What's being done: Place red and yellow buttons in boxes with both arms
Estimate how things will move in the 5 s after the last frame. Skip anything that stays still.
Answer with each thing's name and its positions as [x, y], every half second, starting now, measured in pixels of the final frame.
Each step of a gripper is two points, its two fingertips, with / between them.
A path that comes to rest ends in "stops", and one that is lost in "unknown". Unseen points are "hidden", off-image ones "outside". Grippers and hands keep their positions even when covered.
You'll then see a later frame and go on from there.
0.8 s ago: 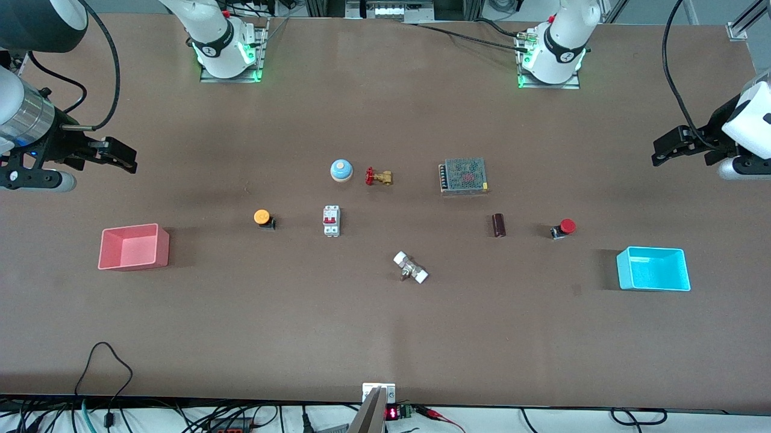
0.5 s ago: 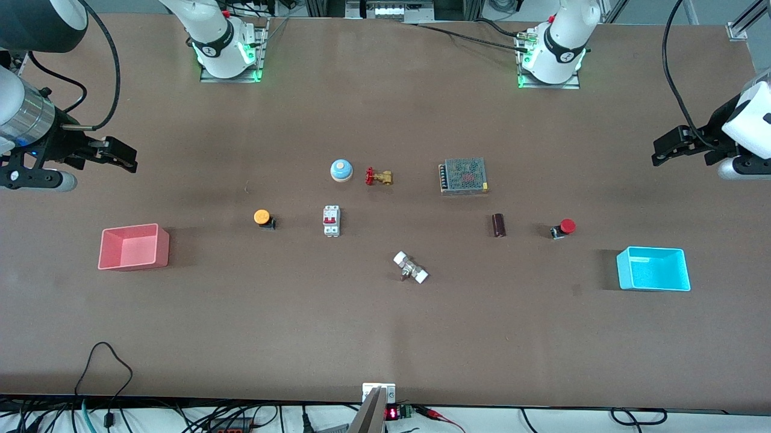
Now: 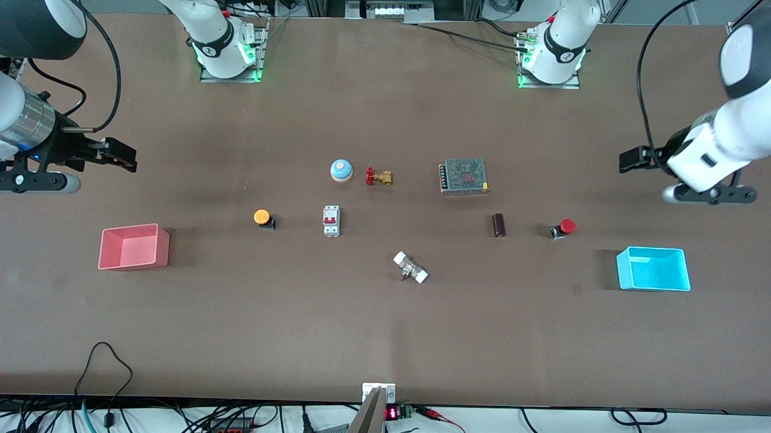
yellow push button: [264, 219] [264, 219] [264, 219] [264, 219] [264, 219] [264, 219] [264, 219] [264, 219] [264, 219] [264, 219] [224, 228]
red push button: [564, 229] [564, 229] [564, 229] [564, 229] [564, 229] [564, 229] [601, 229] [646, 229] [658, 248] [666, 263] [658, 266]
robot's left gripper: [621, 169]/[665, 171] [584, 205]/[620, 207] [558, 221]/[591, 219] [552, 230]/[584, 228] [550, 227]/[581, 225] [554, 229]/[572, 227] [560, 229]/[573, 228] [636, 228]/[649, 226] [653, 246]/[667, 246] [660, 263]/[674, 263] [654, 263]/[667, 264]
robot's right gripper: [85, 167]/[132, 168] [125, 187]/[167, 185] [181, 207]/[218, 206] [219, 208]/[253, 206] [239, 213]/[272, 210] [245, 215]/[277, 213] [245, 216]/[276, 214] [245, 220]/[277, 220] [248, 220]/[278, 219] [257, 221]/[271, 221] [233, 230]/[248, 230]

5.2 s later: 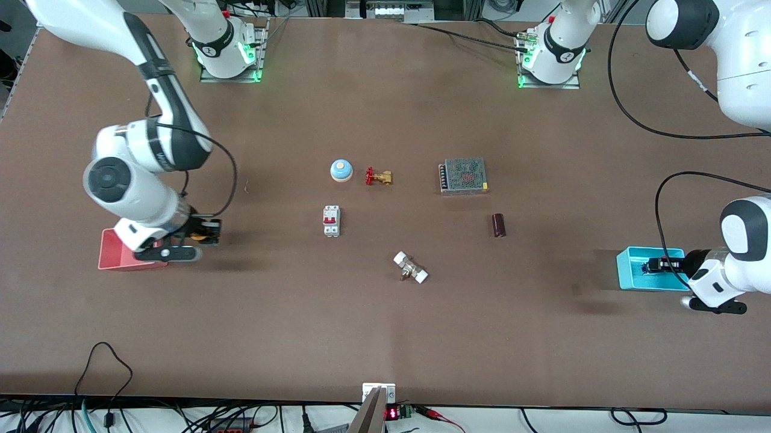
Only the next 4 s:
yellow push button: [202, 232] [138, 232] [123, 232] [126, 238] [132, 241] stops
robot's left gripper: [649, 265]/[662, 266] [643, 269]/[655, 270] [641, 269]/[658, 270] [641, 271]/[673, 273] [668, 258]/[707, 264] [647, 224]/[694, 226] [662, 186]/[709, 186] stops
robot's right gripper: [199, 237]/[215, 237] [130, 237]/[146, 236] [119, 236]/[135, 235] [122, 241]/[137, 239] [130, 241]/[144, 240] [123, 241]/[150, 238] [112, 241]/[146, 238] [74, 209]/[119, 208] [52, 175]/[103, 173]

